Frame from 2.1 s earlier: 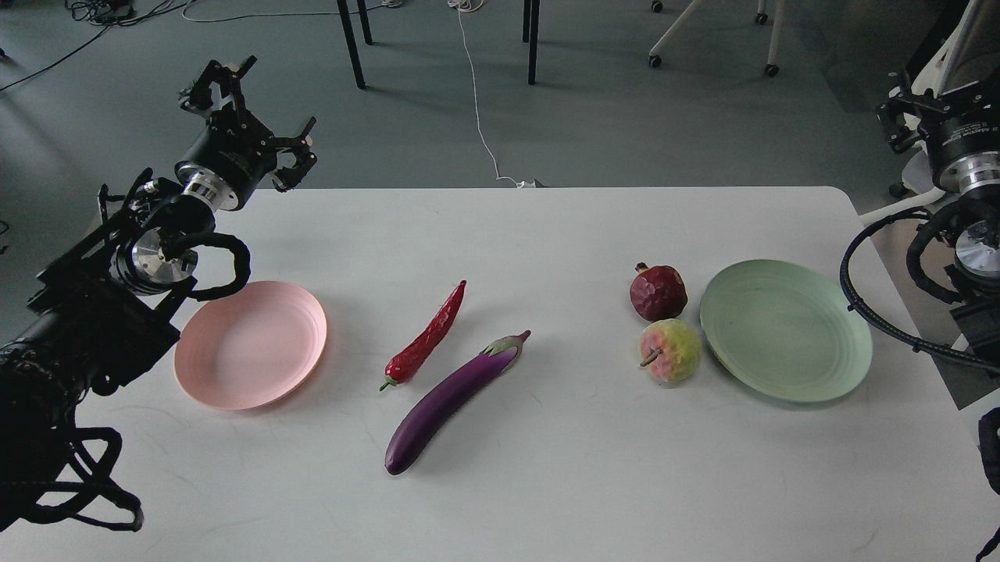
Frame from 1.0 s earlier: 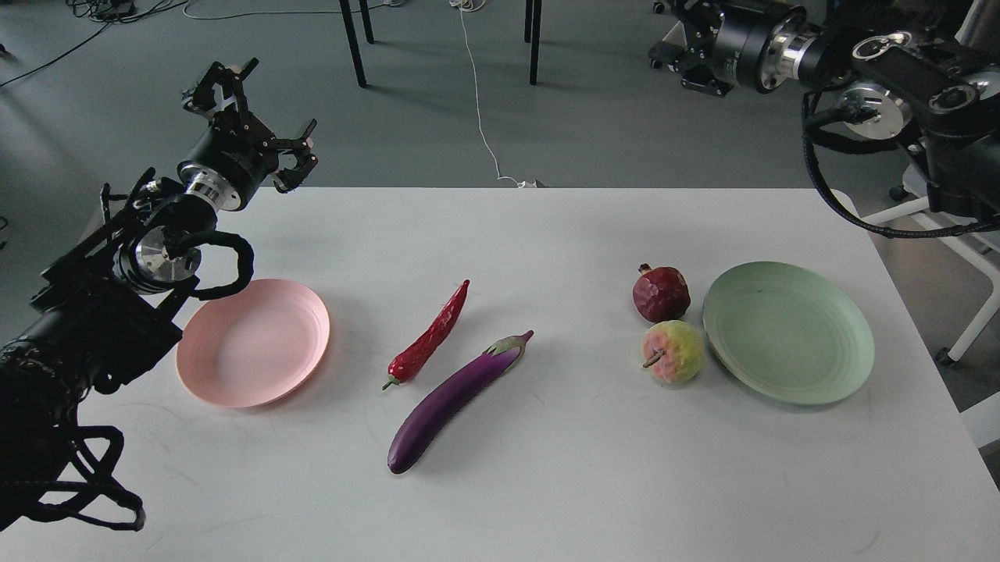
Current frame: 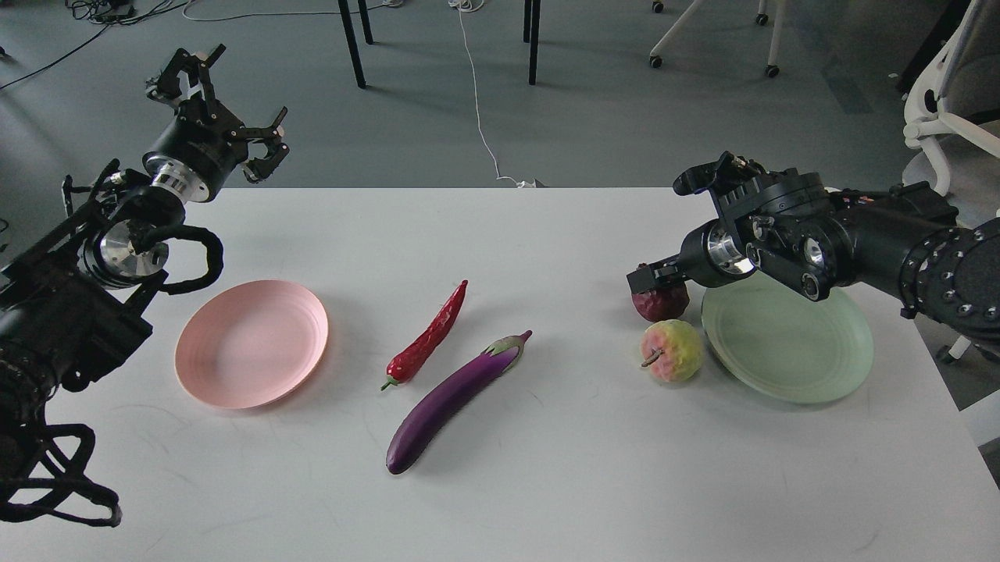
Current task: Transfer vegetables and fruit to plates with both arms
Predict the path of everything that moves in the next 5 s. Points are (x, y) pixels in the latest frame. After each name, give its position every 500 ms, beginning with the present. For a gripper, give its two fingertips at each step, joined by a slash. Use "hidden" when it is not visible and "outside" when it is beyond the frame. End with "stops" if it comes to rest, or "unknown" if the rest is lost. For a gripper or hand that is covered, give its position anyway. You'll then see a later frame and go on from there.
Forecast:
dark red pomegranate: (659, 293) (695, 292) (803, 279) (811, 310) (805, 300) stops
yellow-pink peach: (669, 351) (669, 351) (669, 351) (669, 351) (669, 351) (669, 351) (682, 341) (765, 305) (775, 330) (770, 329) (765, 327)
robot's left gripper: (224, 51)/(283, 106) (220, 51)/(280, 107) (220, 48)/(280, 105) (224, 49)/(283, 105) (217, 46)/(276, 103) (200, 44)/(260, 101) (194, 44)/(254, 101) (192, 41)/(253, 99) (137, 1)/(206, 64) outside/(263, 41) (412, 130)/(385, 165)
robot's right gripper: (636, 287)/(685, 274) (650, 280)/(676, 276) (785, 283)/(820, 279) (791, 303)/(848, 301) (699, 270)/(752, 261) (628, 355)/(670, 338) (643, 335)/(669, 324) (743, 311)/(781, 297) (734, 296)/(787, 285) (816, 69)/(854, 108) (864, 63)/(827, 128)

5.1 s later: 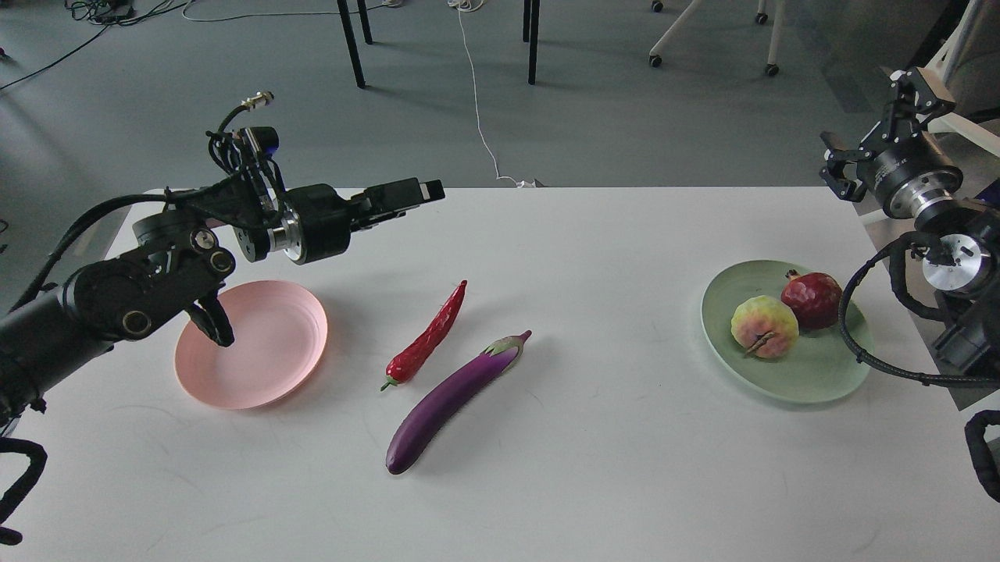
purple eggplant: (452, 398) (447, 402) (441, 405) (431, 390) (380, 344) (238, 323) (222, 336) stops
red chili pepper: (427, 339) (427, 339) (427, 339) (427, 339) hidden (423, 336) (423, 336) (422, 334) (418, 329) (369, 315) (269, 321)
robot's left gripper: (439, 192)/(405, 213) (475, 368)/(443, 329) (480, 392)/(453, 344) (461, 383)/(453, 369) (431, 328)/(424, 319) (267, 315)/(234, 297) (287, 303)/(243, 279) (425, 326)/(396, 294) (412, 353)/(406, 346) (361, 308)/(355, 301) (264, 352)/(223, 323)
robot's right gripper: (879, 72)/(828, 131) outside/(948, 197) outside/(934, 203) outside/(935, 190) outside/(936, 184) outside/(926, 174) outside/(926, 167) stops

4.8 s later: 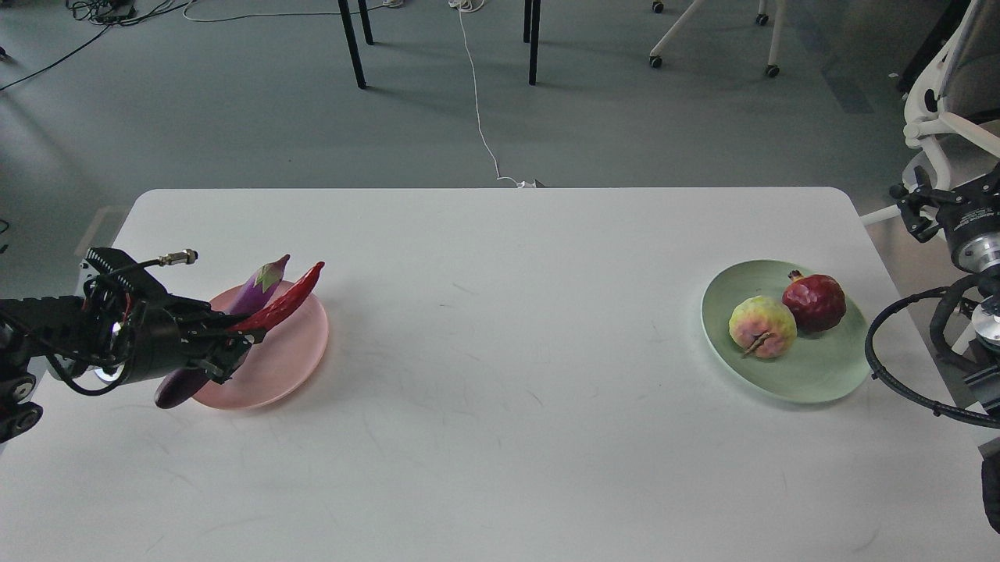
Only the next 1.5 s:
red chili pepper: (270, 314) (266, 339) stops
robot's left gripper: (266, 350)/(235, 324) (276, 292)/(227, 281) (294, 26)/(286, 82) (155, 1)/(231, 59)
robot's right gripper: outside/(922, 166) outside/(932, 157) outside/(969, 121) outside/(983, 87)

